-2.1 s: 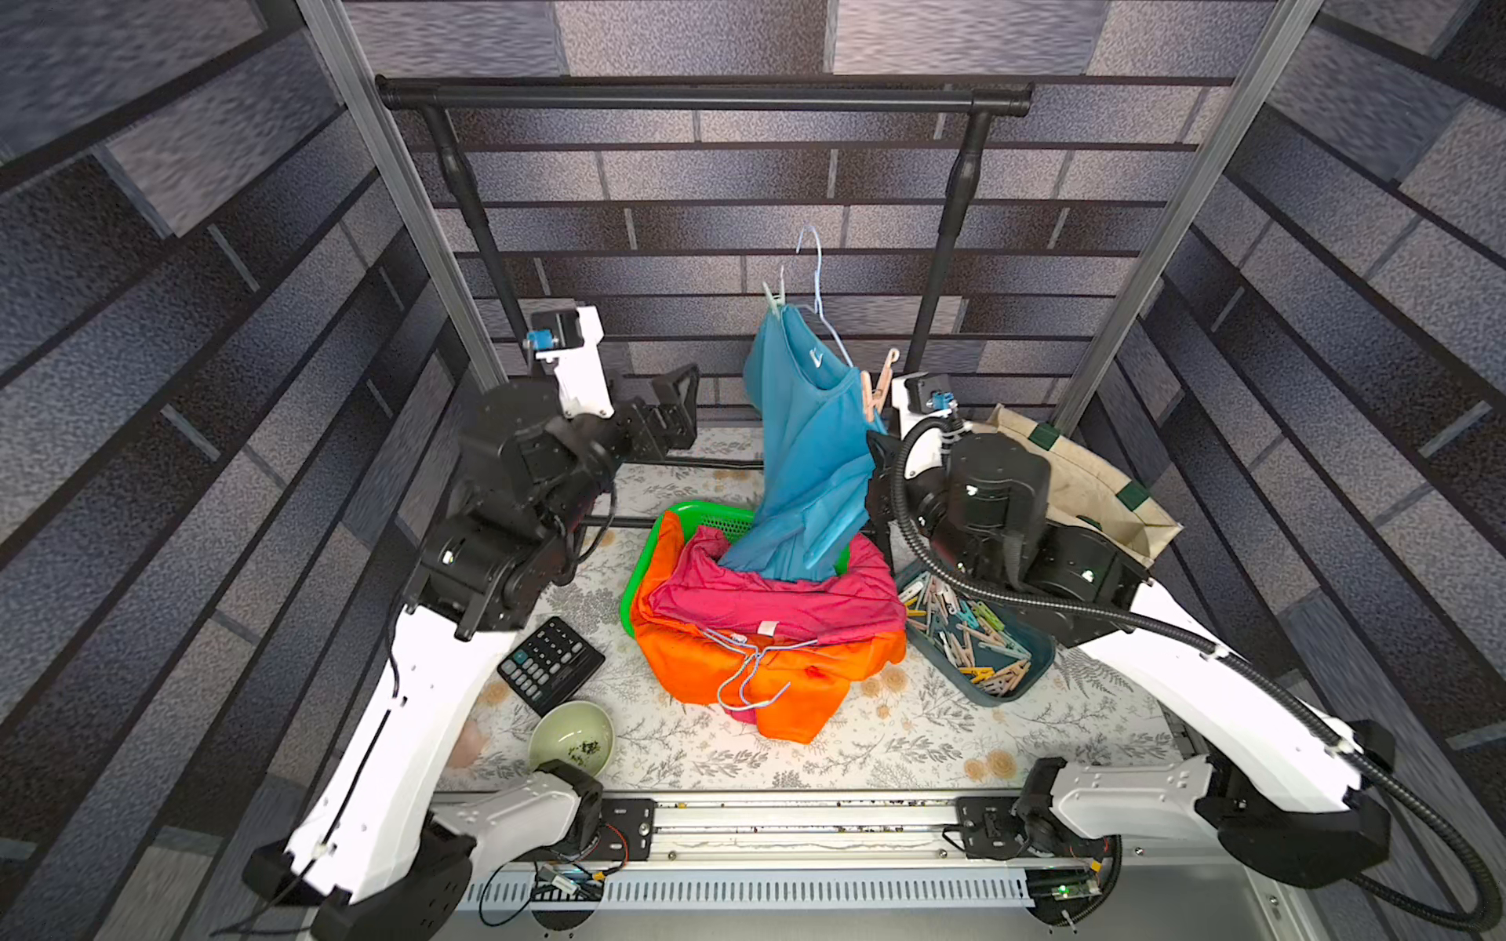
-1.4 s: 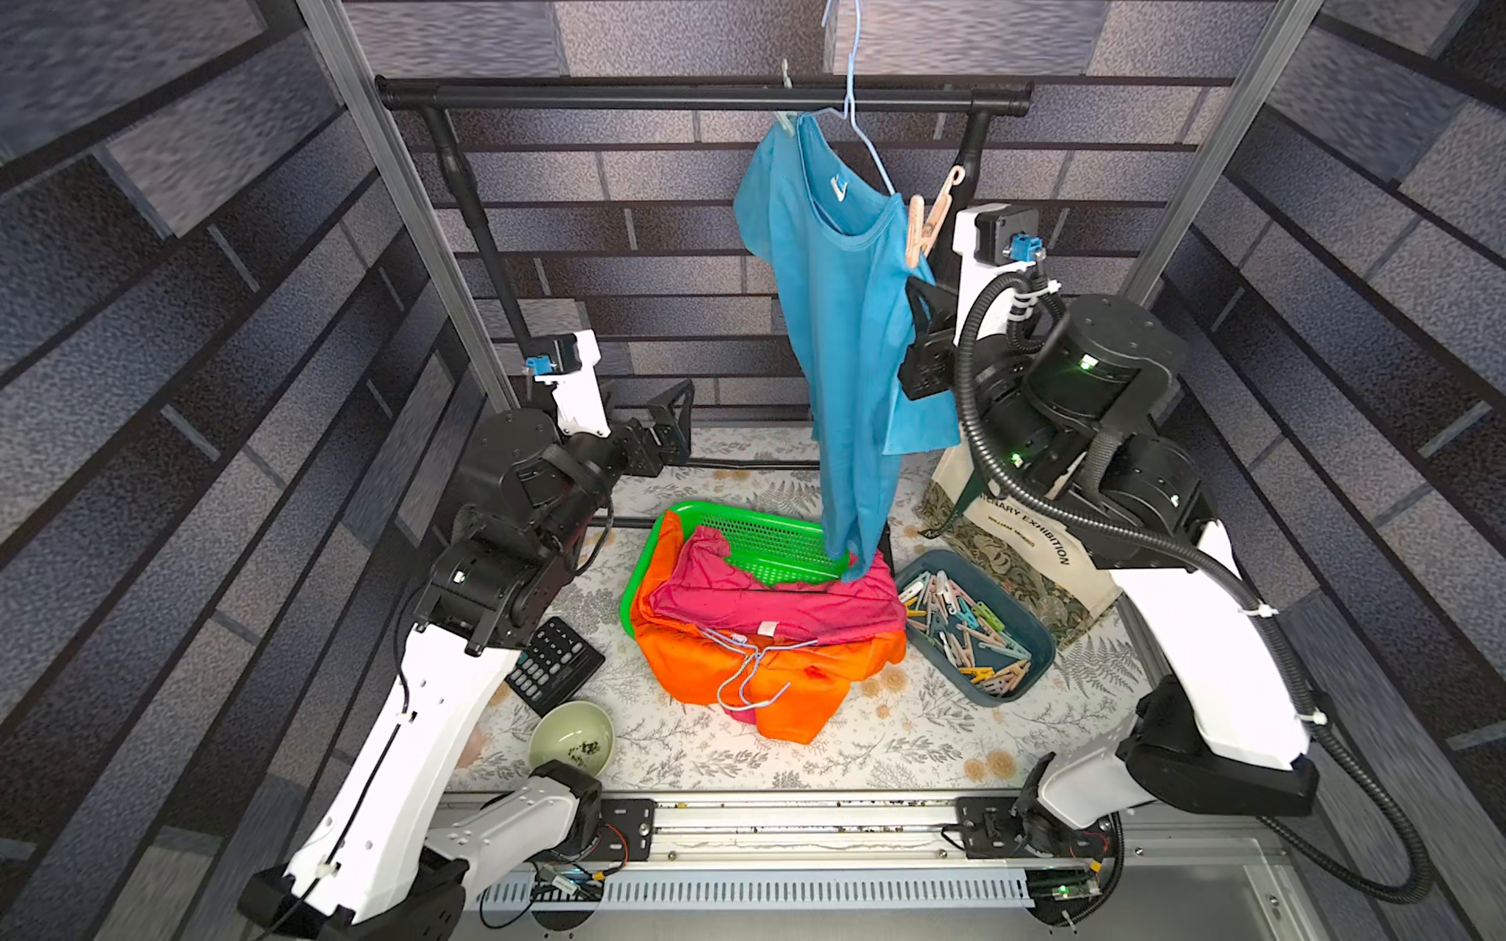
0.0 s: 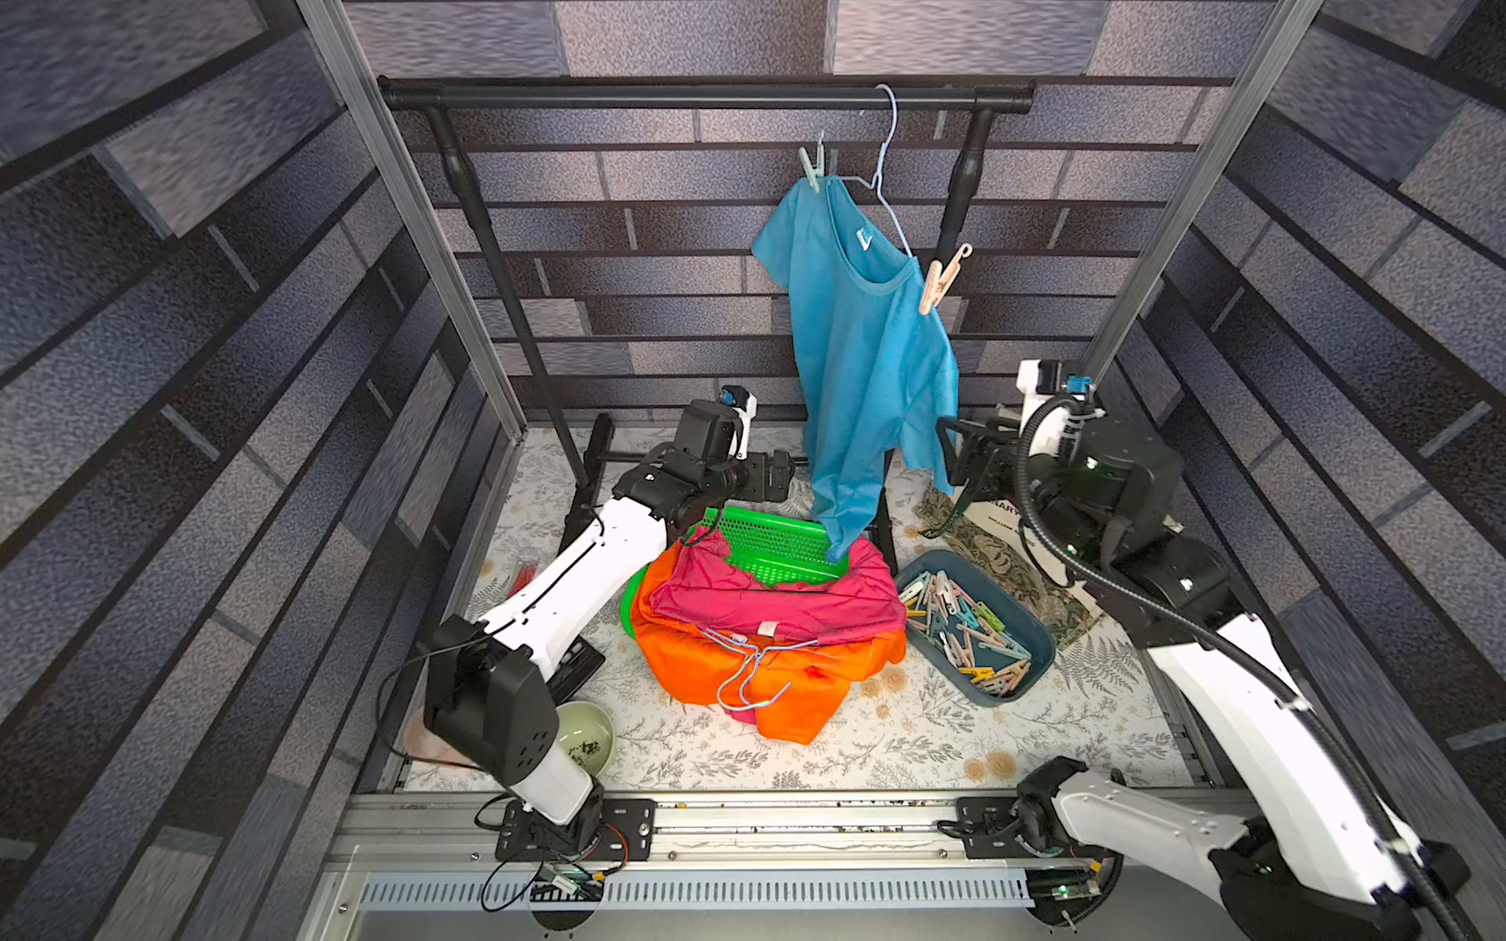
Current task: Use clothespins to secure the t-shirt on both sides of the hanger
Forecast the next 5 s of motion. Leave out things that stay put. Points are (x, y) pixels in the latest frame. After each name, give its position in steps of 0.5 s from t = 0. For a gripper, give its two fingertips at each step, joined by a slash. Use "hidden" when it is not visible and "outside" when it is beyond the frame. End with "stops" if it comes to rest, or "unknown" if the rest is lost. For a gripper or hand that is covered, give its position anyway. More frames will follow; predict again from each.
blue t-shirt: (866, 353) (866, 353) (852, 334) (829, 356) (836, 363) stops
peach clothespin: (941, 280) (939, 280) (913, 288) (849, 289) (833, 285) stops
pale green clothespin: (814, 165) (814, 165) (835, 152) (889, 154) (905, 164) (914, 170) stops
left gripper: (788, 456)/(784, 499) (856, 489)/(847, 525) (833, 393)/(827, 428) (803, 361)/(798, 398) (737, 419)/(741, 455) (652, 456)/(668, 489) (582, 464)/(606, 497) (576, 477)/(599, 512) (601, 486)/(623, 522) (627, 492)/(632, 525) (640, 496)/(635, 526)
right gripper: (941, 421)/(948, 478) (972, 489)/(976, 539) (974, 518)/(981, 567) (962, 528)/(971, 577) (928, 566)/(939, 611) (876, 612)/(893, 653) (797, 663)/(822, 700) (744, 692)/(772, 723) (735, 697)/(761, 726) (727, 705)/(748, 728) (733, 705)/(745, 718)

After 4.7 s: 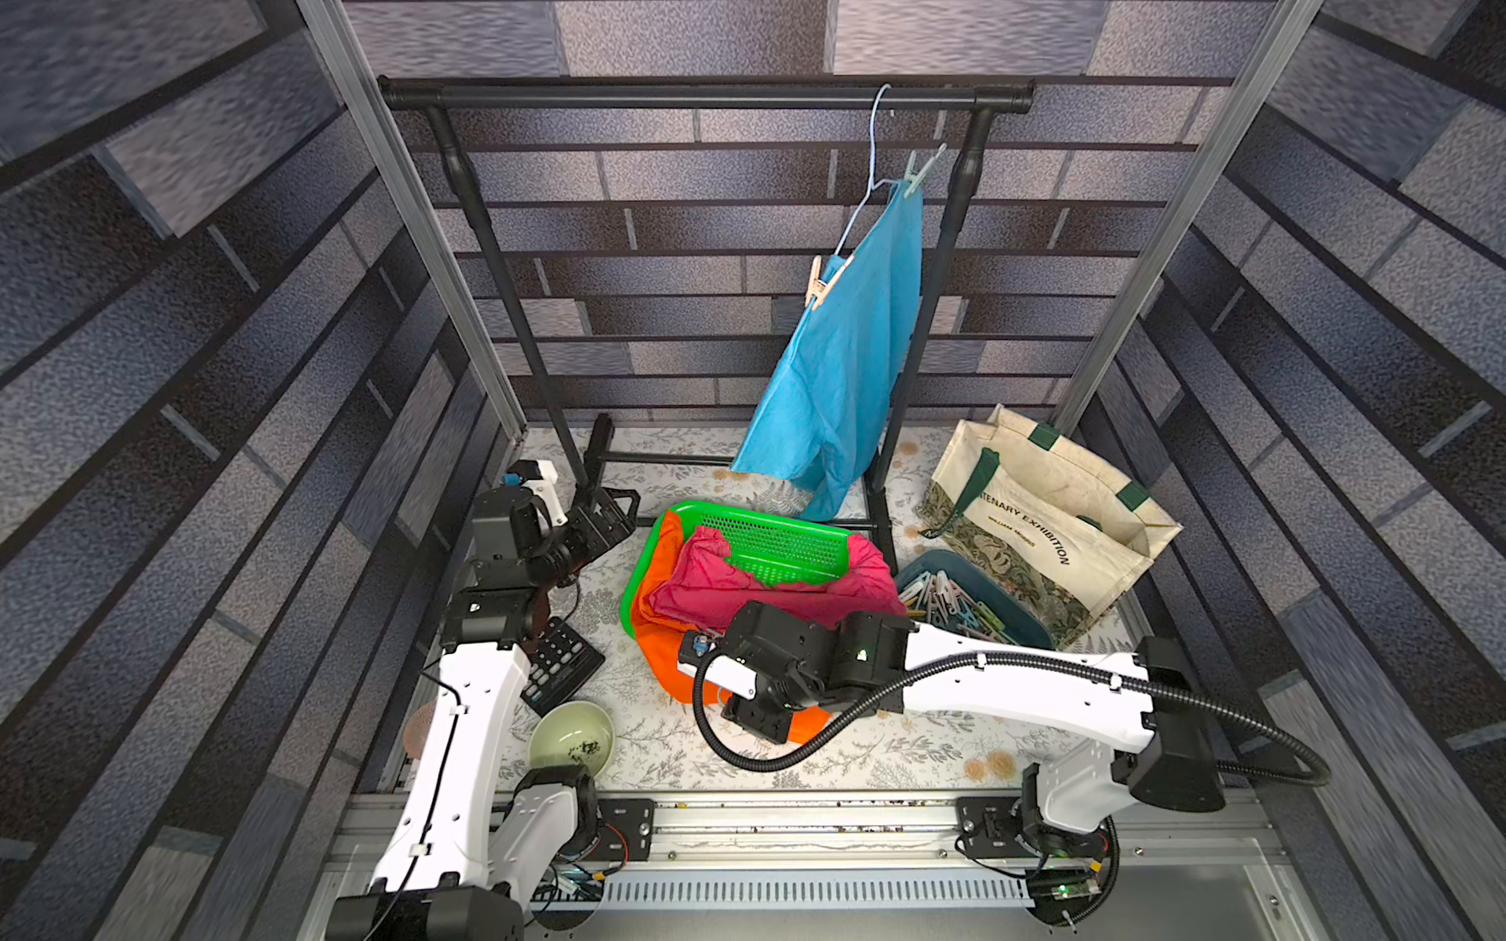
orange t-shirt: (760, 652) (760, 652) (753, 646) (754, 640) (755, 633) (754, 621) (750, 600) (746, 605) (744, 628) (757, 626) (743, 599)
white wire hanger: (751, 659) (751, 659) (752, 623) (766, 591) (774, 572) (770, 542) (758, 500) (747, 500) (727, 529) (708, 510) (673, 466)
left gripper: (635, 494)/(633, 525) (642, 496)/(635, 527) (674, 500)/(663, 533) (688, 504)/(675, 538) (699, 510)/(685, 546) (721, 522)/(698, 560) (727, 521)/(698, 570) (724, 518)/(695, 567) (753, 518)/(737, 546) (724, 488)/(717, 505) (682, 437)/(679, 449)
right gripper: (725, 708)/(744, 729) (737, 703)/(746, 713) (753, 640)/(761, 650) (782, 580)/(786, 590) (802, 546)/(805, 555) (797, 503)/(799, 513) (804, 451)/(806, 461) (793, 444)/(793, 454) (755, 466)/(755, 475) (781, 476)/(787, 501) (816, 538)/(831, 525)

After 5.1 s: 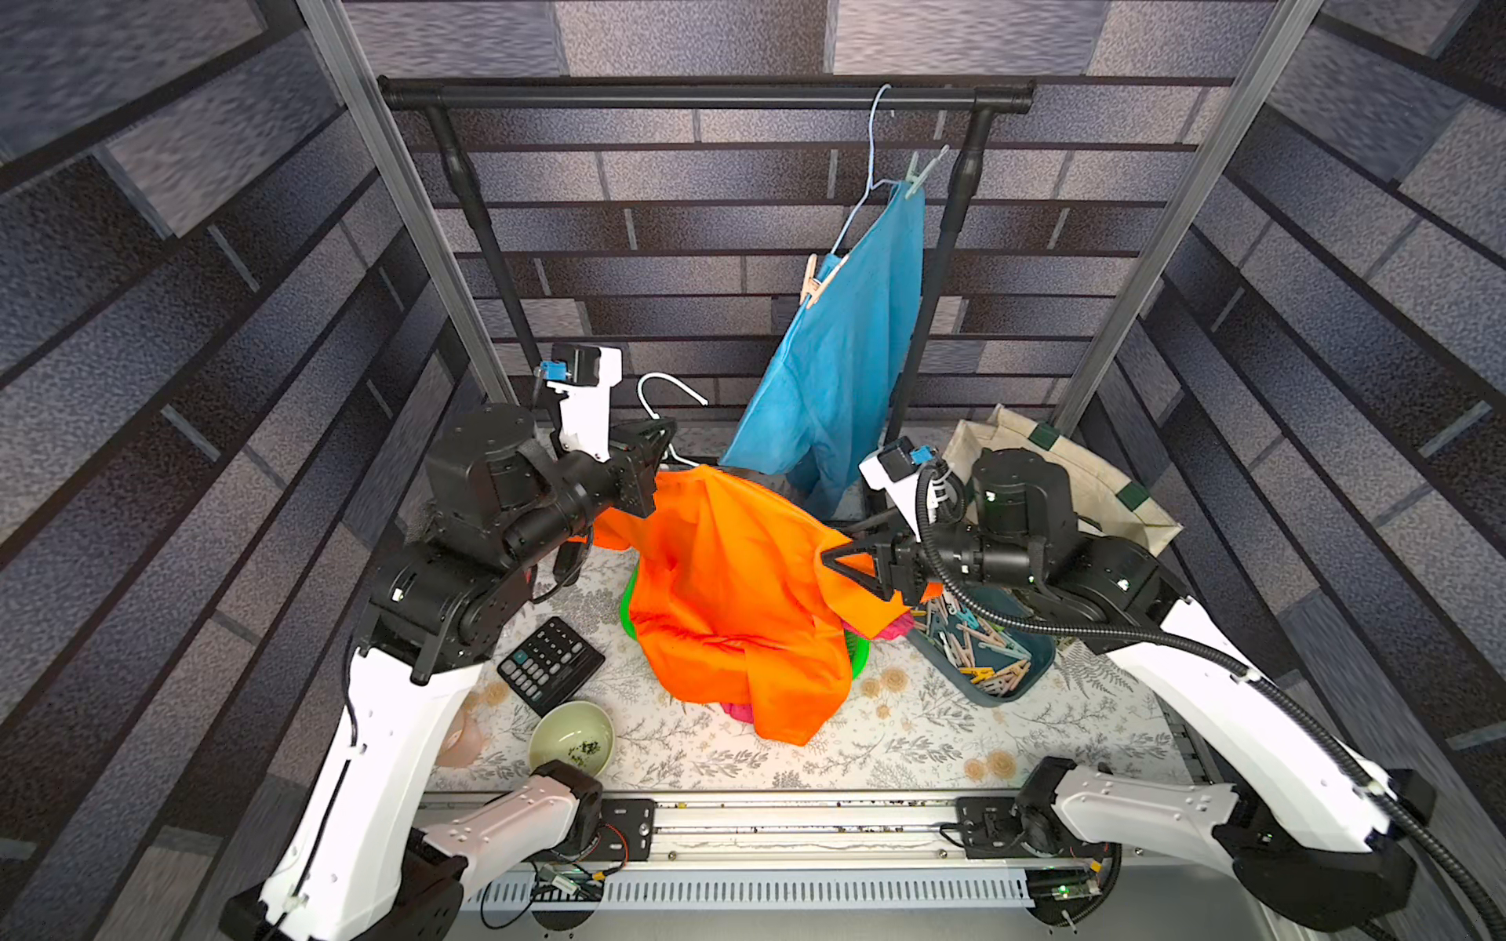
orange t-shirt: (739, 593) (720, 569) (722, 544) (718, 523) (732, 600) (739, 649) stops
white wire hanger: (666, 456) (638, 414) (648, 337) (642, 296) (694, 433) (694, 525) (694, 534) (694, 532) (689, 526) stops
left gripper: (673, 426)/(671, 438) (647, 367)/(647, 379) (635, 280)/(637, 291) (618, 233)/(622, 245) (675, 381)/(678, 391) (666, 482)/(668, 492) (666, 492)/(668, 501) (664, 490)/(667, 499) (658, 486)/(661, 495) stops
right gripper: (824, 553)/(840, 529) (805, 595)/(807, 600) (813, 604)/(807, 642) (887, 587)/(894, 636) (920, 593)/(934, 630) (932, 590)/(955, 619) (927, 583)/(948, 602) (940, 585)/(957, 602) (906, 653)/(920, 673) (901, 719)/(917, 736) (893, 742)/(909, 756)

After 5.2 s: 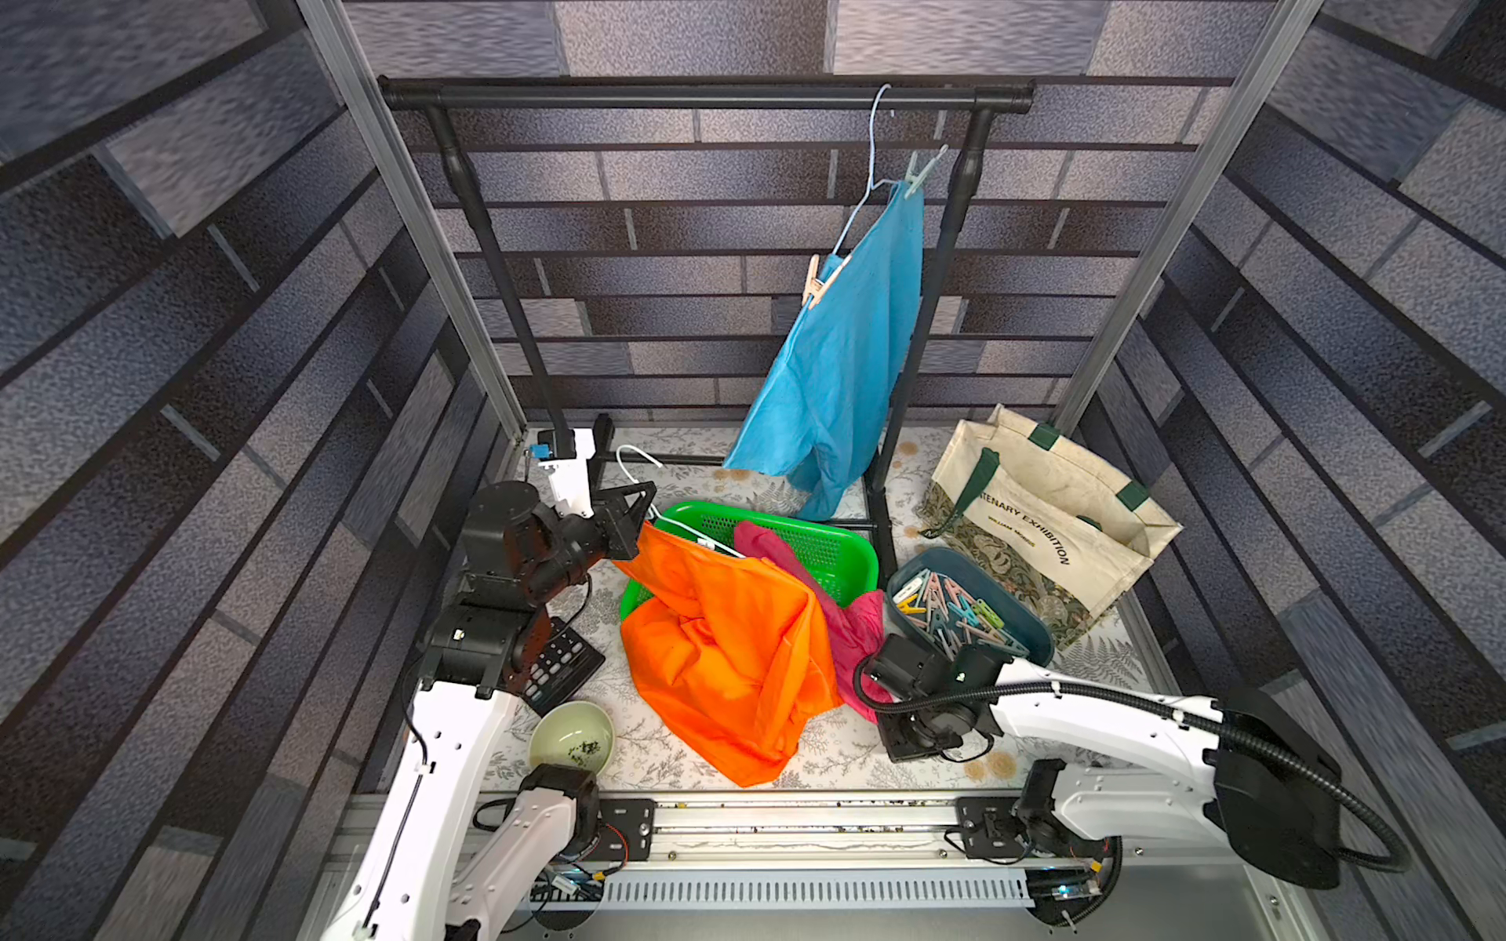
white wire hanger: (680, 527) (680, 522) (678, 520) (678, 520) (678, 520) (679, 520) (689, 518) (699, 517) (709, 515) stops
white clothespin: hidden hidden hidden hidden hidden hidden hidden hidden (872, 527) (831, 549) (820, 552)
left gripper: (652, 485)/(654, 494) (654, 482)/(656, 492) (652, 480)/(654, 489) (652, 480)/(654, 489) (652, 480)/(654, 489) (653, 479)/(655, 489) (663, 476)/(665, 486) (674, 473)/(674, 483) (683, 470)/(683, 480) stops
right gripper: (887, 743)/(904, 758) (908, 741)/(925, 755) (891, 752)/(909, 766) (916, 718)/(932, 734) (907, 707)/(918, 721) (896, 690)/(903, 702) (890, 628)/(896, 639) (885, 565)/(890, 575) (875, 513)/(879, 523) (834, 535)/(836, 544) (824, 539)/(818, 554)

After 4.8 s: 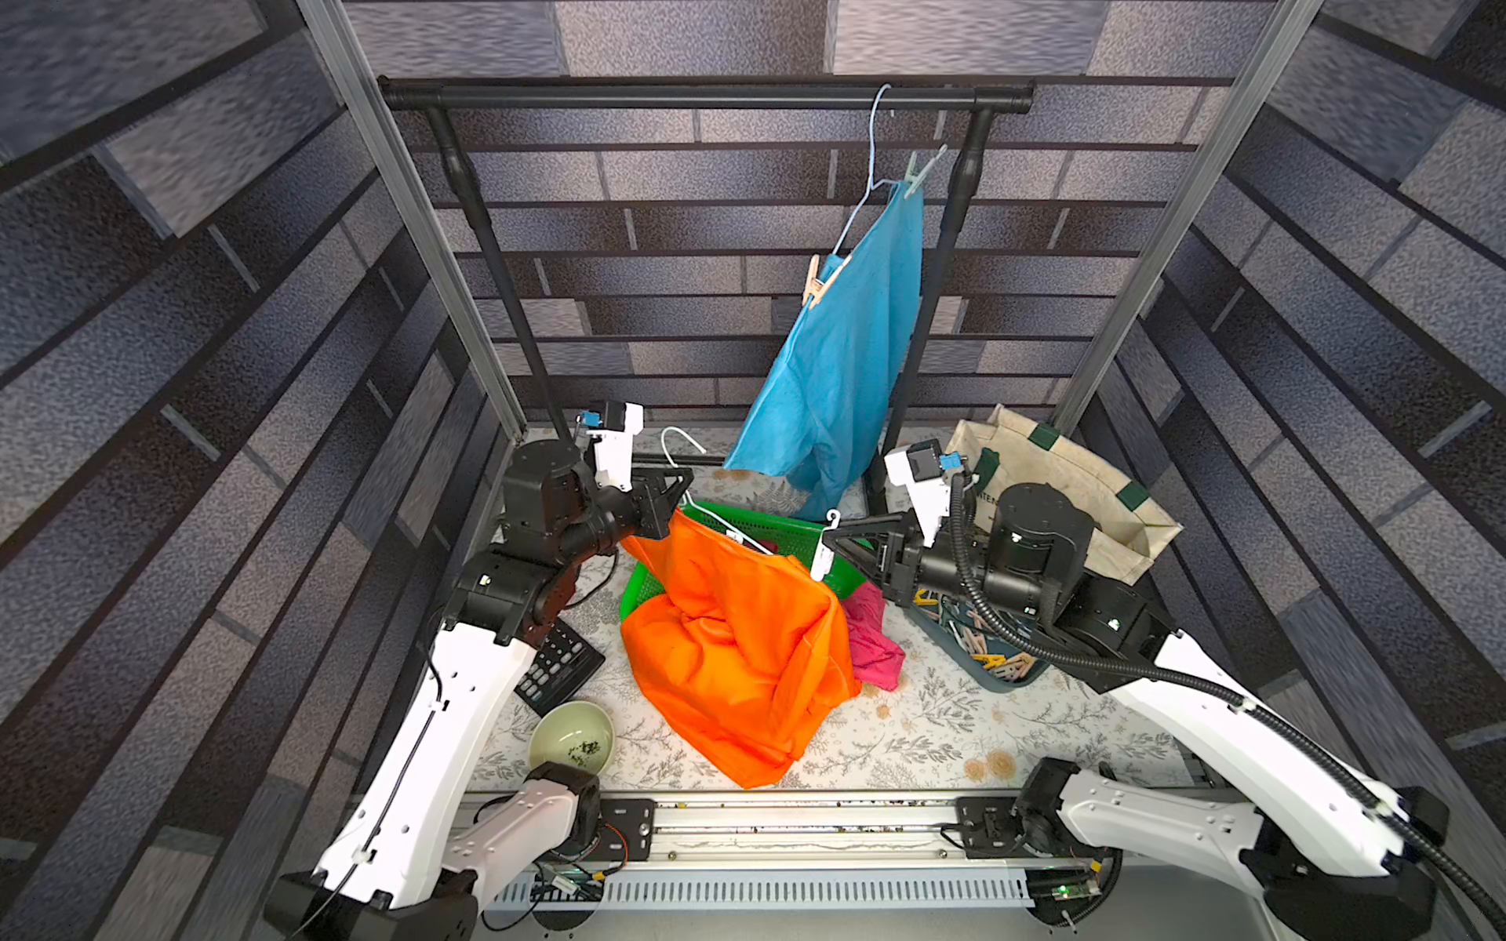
orange t-shirt: (737, 645) (737, 645) (739, 642) (726, 688) (720, 637) (722, 578) (713, 640) (713, 635) (713, 638) (625, 534) (730, 544)
white wire hanger: (713, 513) (715, 513) (722, 511) (738, 561) (737, 468) (743, 426) (746, 470) (737, 473) (748, 470) (750, 410) (814, 426)
white clothespin: (824, 548) (814, 558) (814, 573) (775, 693) (741, 618) (734, 605) (730, 586) (720, 588) (744, 579) (623, 342) (672, 373)
left gripper: (692, 470)/(692, 480) (693, 469)/(693, 478) (705, 464)/(705, 473) (735, 496)/(735, 506) (743, 382)/(743, 392) (752, 341)/(752, 353) (765, 402)/(765, 412) (755, 402)/(755, 412) (765, 402)/(765, 412) (761, 364)/(752, 419) (676, 317)/(671, 380)
right gripper: (824, 534)/(826, 543) (824, 547)/(805, 569) (847, 540)/(823, 579) (871, 504)/(846, 544) (862, 521)/(834, 552) (881, 507)/(853, 537) (850, 435)/(831, 485) (760, 421)/(758, 466) (751, 435)/(751, 449) (775, 439)/(775, 448) (842, 445)/(844, 454)

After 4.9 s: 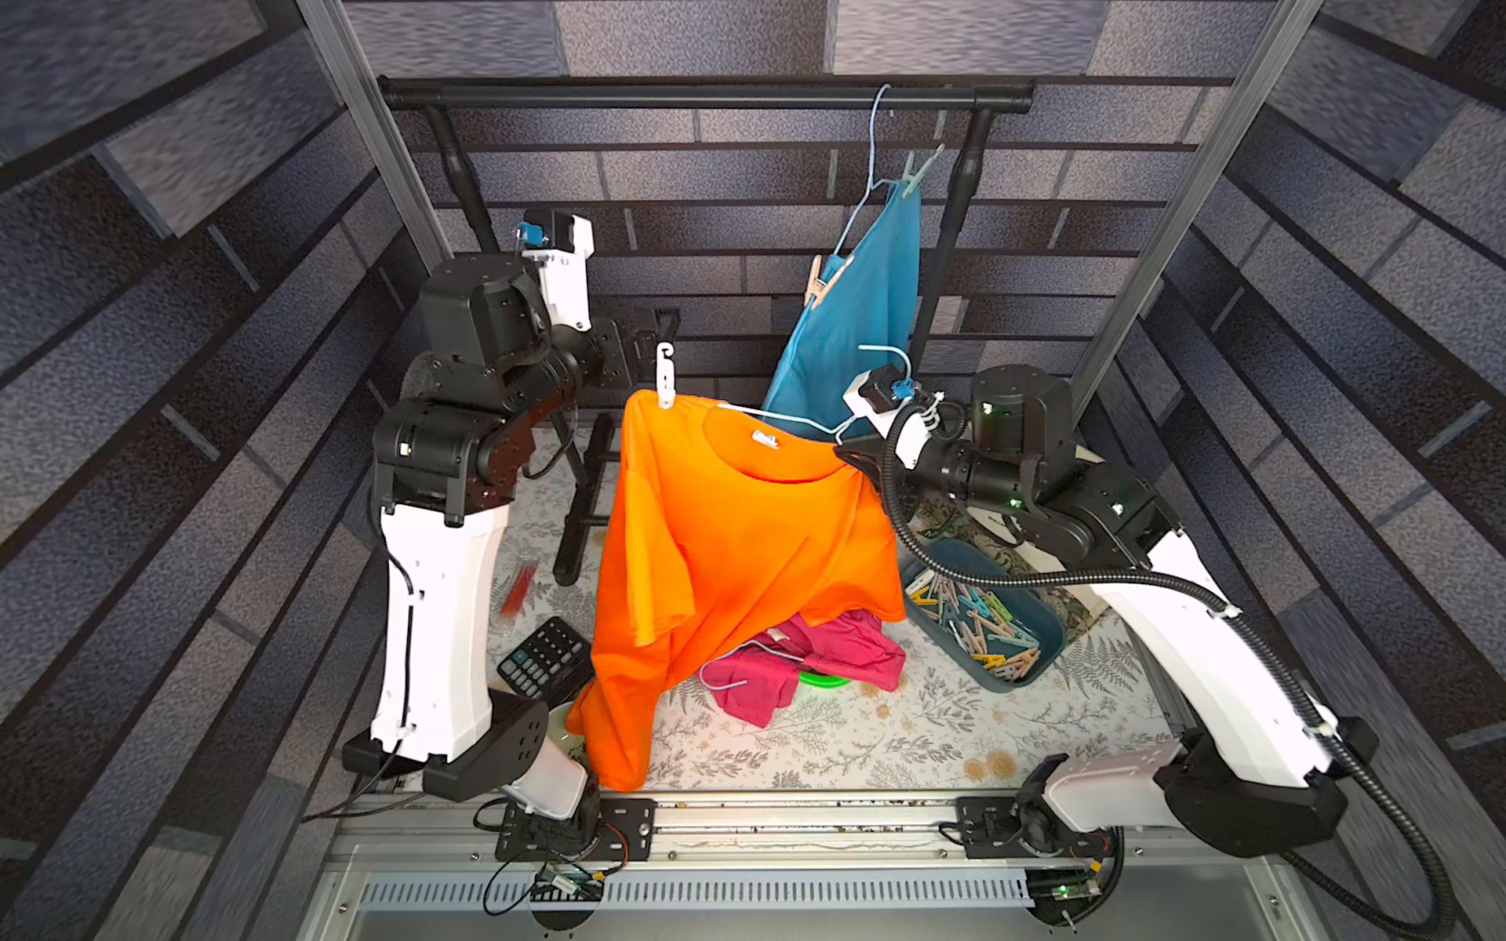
orange t-shirt: (725, 546) (765, 532) (758, 574) (749, 586) (744, 592) (747, 595) (734, 587) (716, 562) (706, 533) (696, 505) (714, 501)
white wire hanger: (809, 426) (842, 426) (809, 447) (796, 451) (787, 451) (764, 456) (726, 448) (680, 406) (650, 357) (620, 309) (645, 296)
white clothespin: (666, 376) (711, 348) hidden hidden hidden (607, 426) (577, 421) (521, 401) (500, 363) (479, 325) hidden
left gripper: (678, 313)/(673, 376) (661, 341)/(656, 402) (791, 438)/(758, 492) (808, 446)/(777, 496) (818, 448)/(787, 496) (827, 441)/(809, 471) (808, 421)/(801, 434) (757, 376)/(753, 385) (708, 315)/(707, 326) (659, 254)/(661, 266) (678, 239)/(680, 251)
right gripper: (838, 445)/(840, 454) (871, 445)/(873, 454) (831, 463)/(833, 473) (813, 474)/(815, 483) (801, 480)/(803, 489) (805, 474)/(801, 496) (862, 494)/(842, 530) (891, 507)/(872, 545) (908, 487)/(899, 512) (924, 467)/(926, 479) (932, 465)/(934, 475)

